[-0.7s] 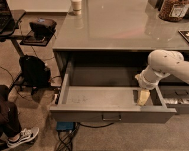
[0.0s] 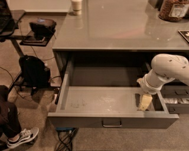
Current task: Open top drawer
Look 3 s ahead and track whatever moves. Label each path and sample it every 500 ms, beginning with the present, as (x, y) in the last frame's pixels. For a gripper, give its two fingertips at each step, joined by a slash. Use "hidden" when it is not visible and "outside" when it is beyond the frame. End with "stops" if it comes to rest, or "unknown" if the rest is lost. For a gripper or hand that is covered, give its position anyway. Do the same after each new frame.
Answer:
gray drawer with metal handle: (112, 89) (112, 96) (113, 98) stops
robot gripper: (137, 81)/(141, 110) (140, 87)/(143, 119) (141, 89)/(144, 122) (138, 85)/(144, 120) (138, 79)/(147, 116) (144, 70)/(155, 113) (147, 61)/(160, 111)

